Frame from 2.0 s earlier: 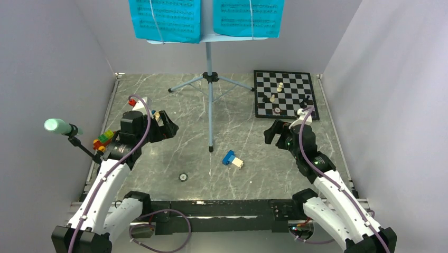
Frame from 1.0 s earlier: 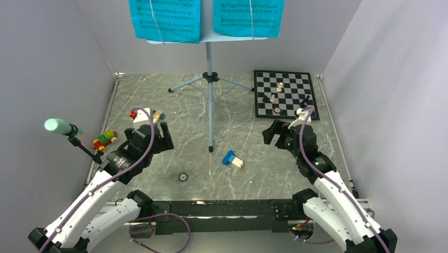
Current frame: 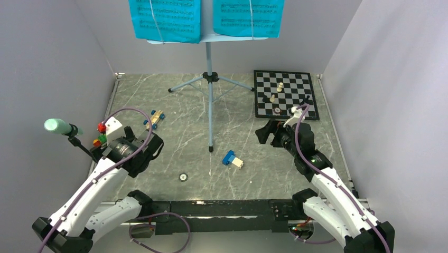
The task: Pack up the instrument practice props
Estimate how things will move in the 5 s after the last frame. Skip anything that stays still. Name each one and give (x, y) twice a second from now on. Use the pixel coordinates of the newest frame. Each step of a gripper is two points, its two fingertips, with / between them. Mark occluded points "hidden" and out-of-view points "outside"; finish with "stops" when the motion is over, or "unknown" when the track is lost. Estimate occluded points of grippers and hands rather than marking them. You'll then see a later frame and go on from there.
mint green toy microphone: (62, 128) (62, 128) (62, 128) (62, 128) (62, 128) (62, 128) (62, 126) (64, 122) (69, 118) (73, 115) (72, 115)
robot's left gripper: (100, 159)/(121, 145) (94, 155)/(115, 139) (91, 154)/(113, 139) (80, 156)/(100, 139) (82, 153)/(102, 137) (84, 153)/(102, 139) (83, 153)/(99, 139) (84, 150)/(96, 139) (87, 147)/(93, 141) (89, 146)/(91, 144) (91, 147)/(93, 145)

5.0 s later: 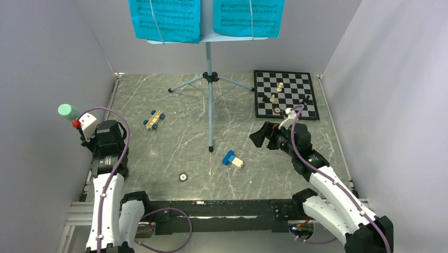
mint green toy microphone: (72, 115) (74, 113) (93, 105) (121, 107) (149, 108) (184, 117) (198, 123) (202, 125) (207, 127) (212, 129) (218, 130)
black microphone stand with round base: (104, 152) (105, 152) (131, 138) (155, 141) (174, 146) (193, 155) (200, 160) (203, 161) (206, 162) (209, 163) (212, 163)
robot's left gripper: (91, 147)/(93, 145) (94, 144)/(96, 142) (114, 130)/(116, 129) (140, 130)/(142, 129) (161, 131)/(162, 131) (187, 140)/(188, 141) (198, 145)/(200, 146) (204, 146)/(205, 147) (203, 147)/(205, 148) (214, 149)/(215, 150) (209, 147)/(215, 152)
robot's right gripper: (250, 135)/(266, 136) (250, 135)/(266, 136) (249, 136)/(265, 137) (245, 136)/(261, 136) (241, 140)/(257, 138) (236, 149)/(252, 144) (234, 155)/(251, 149) (237, 152)/(254, 147) (239, 153)/(257, 147) (244, 150)/(262, 145) (246, 150)/(264, 146)

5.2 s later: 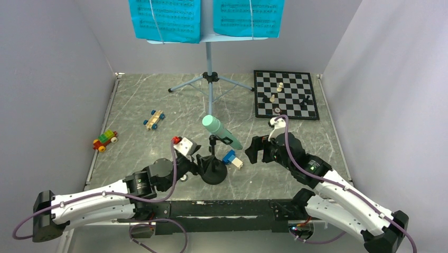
mint green toy microphone: (221, 131) (221, 131) (221, 131) (221, 130) (218, 128) (205, 123) stops
black microphone stand with round base: (214, 164) (214, 164) (214, 164) (214, 163) (213, 161) (206, 156) stops
robot's left gripper: (201, 146)/(213, 155) (196, 139)/(210, 155) (209, 138)/(217, 153) (219, 141)/(221, 148) (217, 141)/(219, 144) (206, 136)/(209, 139) stops
robot's right gripper: (246, 150)/(265, 145) (249, 151)/(268, 146) (249, 151)/(268, 145) (249, 151)/(268, 145) (249, 151)/(268, 145) (239, 149)/(255, 144) (223, 156)/(235, 149) (211, 158)/(221, 150) (209, 154)/(214, 150) (208, 154)/(209, 153) (210, 153)/(210, 152)

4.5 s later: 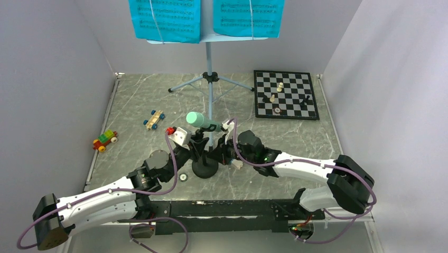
mint green toy microphone: (204, 122) (204, 122) (204, 122) (204, 122) (206, 122) (210, 121) (214, 119) stops
robot's left gripper: (205, 135)/(208, 137) (205, 135)/(209, 137) (206, 135)/(209, 137) (208, 135)/(211, 138) (207, 136)/(211, 138) (212, 134)/(216, 136) stops
robot's right gripper: (208, 154)/(209, 154) (210, 153)/(210, 152) (211, 152)/(211, 151) (214, 153)/(215, 149) (221, 152)/(239, 137) (225, 144)/(241, 140) (219, 154)/(227, 155) (216, 151)/(219, 152) stops

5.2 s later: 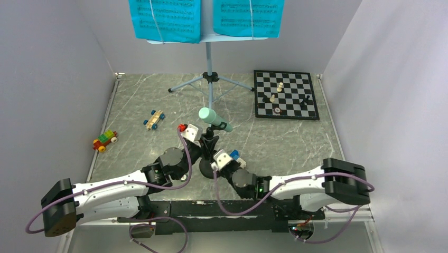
mint green toy microphone: (215, 120) (215, 119) (217, 119) (212, 127) (209, 132) (214, 138) (217, 141) stops
black microphone stand with round base: (213, 156) (213, 156) (213, 156) (214, 159) (213, 162) (214, 165) stops
robot's left gripper: (215, 135)/(219, 137) (214, 136)/(218, 138) (218, 134)/(222, 135) (215, 148)/(218, 150) (214, 150)/(217, 152) (210, 152)/(220, 158) (206, 153)/(220, 161) (201, 151)/(217, 162) (203, 145)/(217, 158) (215, 145)/(222, 153) (218, 146)/(221, 149)
robot's right gripper: (216, 154)/(219, 151) (214, 163)/(231, 148) (228, 156)/(248, 145) (229, 160)/(249, 150) (229, 161)/(249, 150) (230, 161)/(250, 151) (231, 161)/(251, 151) (232, 161)/(252, 151) stops

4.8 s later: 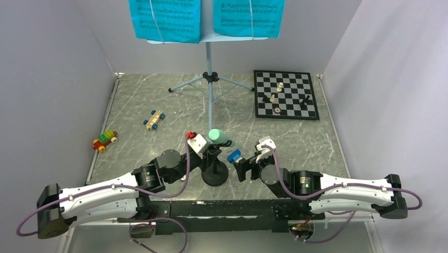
mint green toy microphone: (218, 137) (216, 145) (216, 144) (216, 144) (216, 144) (217, 144) (219, 141) (223, 139) (230, 135) (256, 121) (260, 123)
robot's left gripper: (218, 146)/(221, 149) (215, 153)/(219, 156) (216, 153)/(219, 156) (216, 153)/(219, 156) (216, 154)/(219, 157) (217, 154)/(220, 157) (218, 153)/(221, 156) (219, 152)/(222, 155) (221, 153)/(224, 156) (220, 154)/(223, 157) (208, 157)/(220, 168)
robot's right gripper: (234, 162)/(254, 152) (234, 162)/(254, 152) (232, 164)/(250, 151) (221, 156)/(239, 139) (218, 150)/(234, 134) (215, 148)/(230, 131) (214, 144)/(220, 136) (217, 142)/(223, 135) (224, 138)/(231, 132) (249, 121)/(259, 118) (253, 128)/(262, 125)

